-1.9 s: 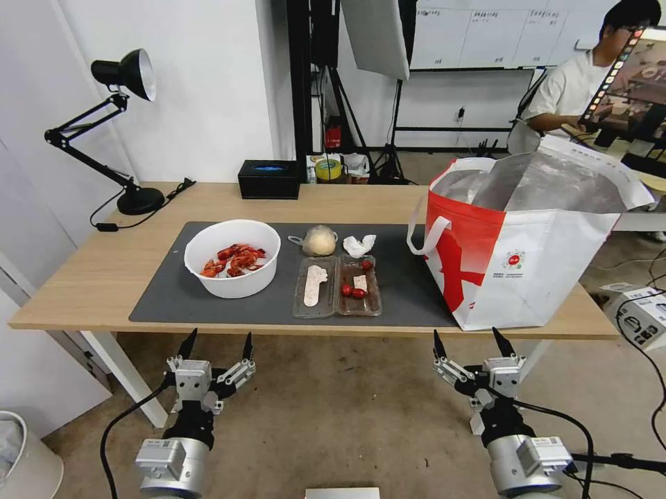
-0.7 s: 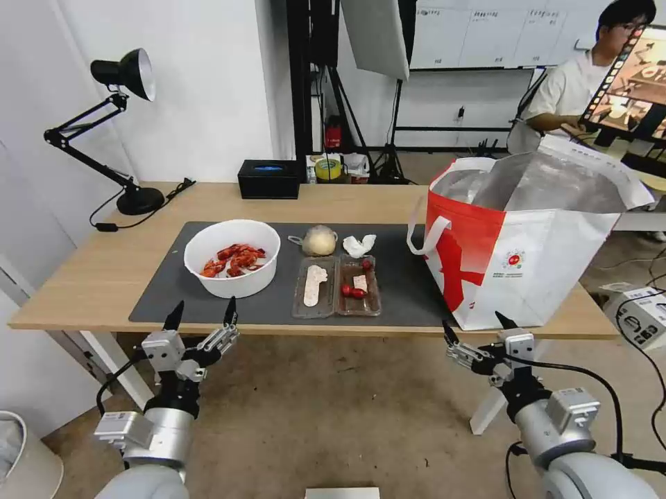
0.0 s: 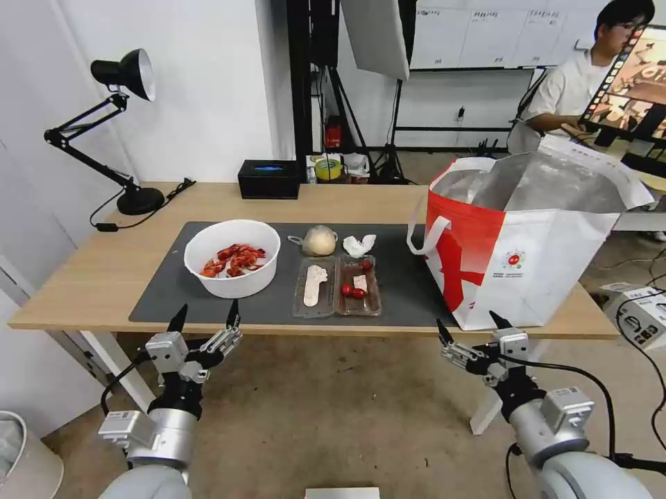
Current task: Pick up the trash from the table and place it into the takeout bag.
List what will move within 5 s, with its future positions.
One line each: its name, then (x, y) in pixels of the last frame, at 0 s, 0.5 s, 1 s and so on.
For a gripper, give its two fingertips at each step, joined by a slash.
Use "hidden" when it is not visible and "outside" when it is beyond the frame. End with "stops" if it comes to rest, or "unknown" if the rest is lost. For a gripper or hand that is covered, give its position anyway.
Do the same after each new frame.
clear plastic clamshell box with food scraps: (337, 286) (337, 286) (337, 286) (337, 286) (337, 286) (337, 286) (337, 286) (338, 285) (342, 282) (347, 279) (352, 277)
robot's left gripper: (185, 309)/(237, 302) (213, 314)/(253, 296) (274, 320)/(296, 289) (321, 327)/(342, 297) (328, 326)/(349, 296) (329, 320)/(349, 290) (324, 323)/(345, 292) (322, 319)/(342, 287) (321, 306)/(339, 273) (319, 293)/(337, 260) (330, 285)/(348, 252)
robot's right gripper: (491, 315)/(439, 323) (490, 314)/(437, 322) (495, 315)/(442, 322) (496, 321)/(444, 326) (497, 322)/(444, 327) (497, 323)/(445, 327) (495, 324)/(443, 328) (492, 326)/(440, 331) (486, 329)/(435, 334) (488, 330)/(436, 336) (493, 329)/(441, 334)

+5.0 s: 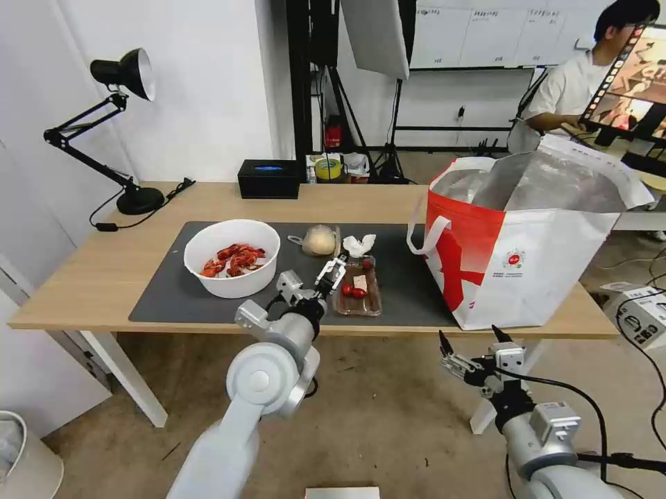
robot's left gripper: (330, 285)/(348, 252) (352, 289)/(376, 259) (351, 272)/(383, 272) (359, 280)/(369, 286) (358, 291)/(358, 291) (355, 296)/(355, 296) (353, 296)/(353, 296) (353, 294)/(353, 294) (354, 293)/(354, 293) (355, 293)/(355, 293) (351, 288)/(351, 288)
robot's right gripper: (493, 329)/(441, 334) (499, 327)/(446, 333) (499, 321)/(446, 325) (490, 306)/(445, 302) (458, 281)/(432, 266) (423, 276)/(401, 257) (395, 276)/(371, 257) (380, 281)/(354, 263) (371, 278)/(344, 261) (369, 281)/(340, 265) (361, 285)/(340, 273)

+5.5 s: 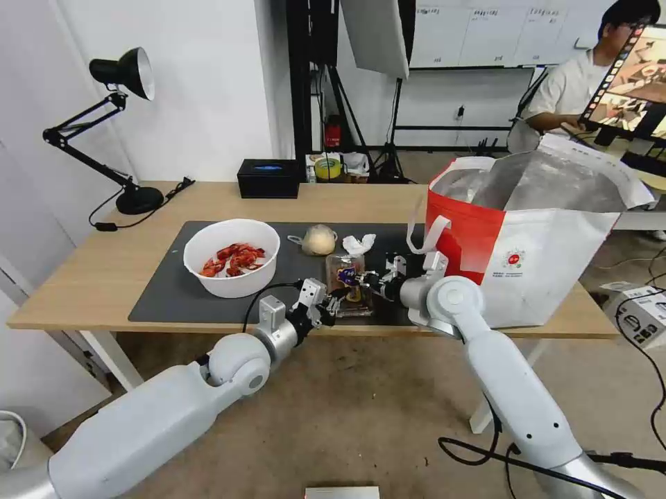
clear plastic clamshell box with food scraps: (350, 286) (348, 287) (350, 275) (405, 192) (507, 136) hidden hidden hidden hidden hidden hidden
robot's left gripper: (350, 289)/(350, 289) (334, 289)/(334, 289) (286, 290)/(303, 296) (252, 313)/(290, 323) (253, 317)/(294, 328) (254, 314)/(296, 325) (256, 312)/(298, 325) (251, 307)/(294, 320) (239, 303)/(284, 316) (218, 309)/(264, 322) (214, 330)/(259, 342)
robot's right gripper: (356, 284)/(350, 280) (354, 282)/(354, 282) (352, 267)/(352, 267) (403, 179)/(403, 179) (532, 109)/(532, 109) (534, 151)/(534, 151) (523, 169)/(520, 169) (529, 165)/(499, 161) (478, 165)/(431, 183) (432, 253)/(390, 282) (432, 310)/(389, 327)

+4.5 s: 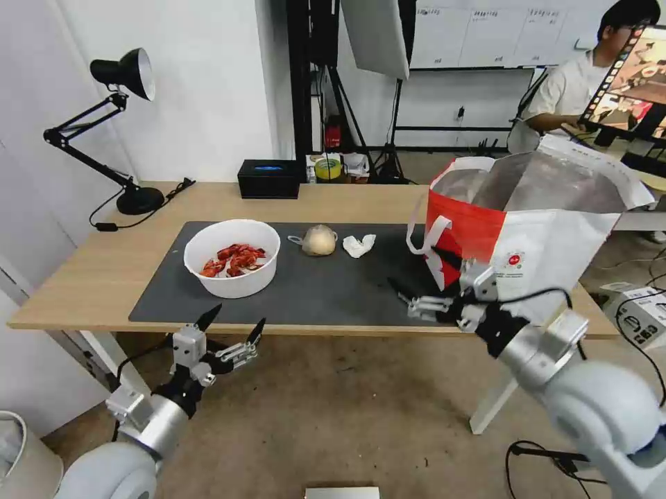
robot's left gripper: (218, 309)/(264, 322) (214, 330)/(259, 342) (212, 348)/(257, 360) (210, 349)/(256, 361) (212, 349)/(257, 360) (211, 348)/(257, 359) (206, 354)/(251, 363) (203, 362)/(248, 369) (205, 360)/(249, 367) (208, 355)/(252, 363) (208, 355)/(252, 362)
robot's right gripper: (432, 253)/(390, 282) (432, 310)/(389, 327) (439, 335)/(394, 346) (437, 338)/(392, 348) (426, 330)/(381, 340) (392, 291)/(352, 305) (367, 262)/(329, 273) (370, 239)/(332, 245) (378, 238)/(342, 243) stops

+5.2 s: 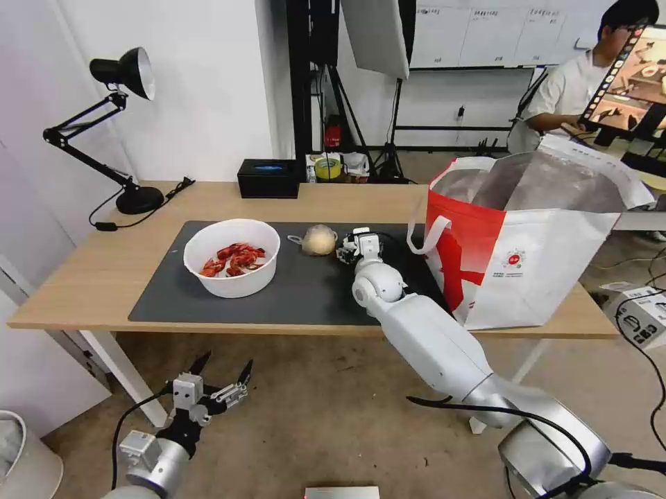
crumpled white tissue: (359, 245) (358, 242) (360, 238) (380, 220) (473, 141) (528, 138) hidden hidden hidden hidden hidden
robot's left gripper: (208, 355)/(252, 362) (210, 356)/(253, 364) (210, 357)/(255, 365) (216, 358)/(261, 366) (226, 356)/(270, 366) stops
robot's right gripper: (372, 241)/(343, 245) (365, 246)/(355, 247) (358, 240)/(358, 240) (368, 225)/(368, 225) (462, 141)/(462, 141) (520, 133)/(520, 133) (524, 153)/(512, 153) (539, 154)/(497, 154) (482, 173)/(430, 182) (447, 254)/(399, 266) (447, 316)/(399, 324)

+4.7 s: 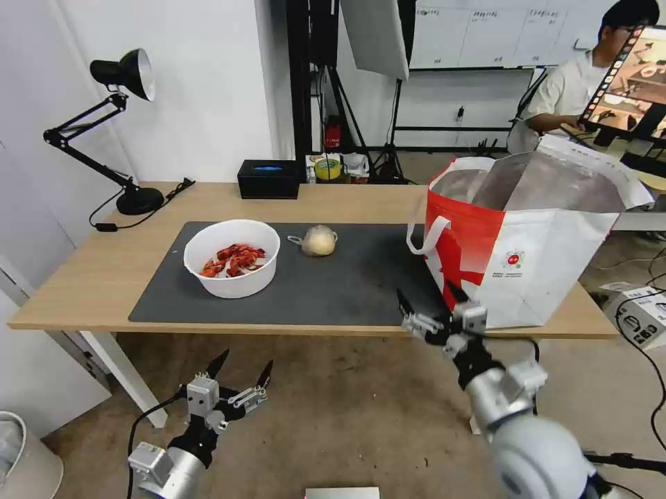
robot's left gripper: (226, 353)/(272, 363) (229, 357)/(275, 367) (229, 357)/(274, 368) (227, 356)/(273, 367) (223, 356)/(269, 366) (219, 361)/(265, 369) stops
robot's right gripper: (447, 282)/(399, 291) (443, 327)/(395, 335) (437, 341)/(390, 349) (426, 336)/(380, 344) (381, 291)/(340, 303) (365, 250)/(327, 260) (348, 227)/(313, 235) (339, 232)/(304, 240) (337, 236)/(304, 244) (336, 240)/(307, 247) (332, 241)/(321, 243)

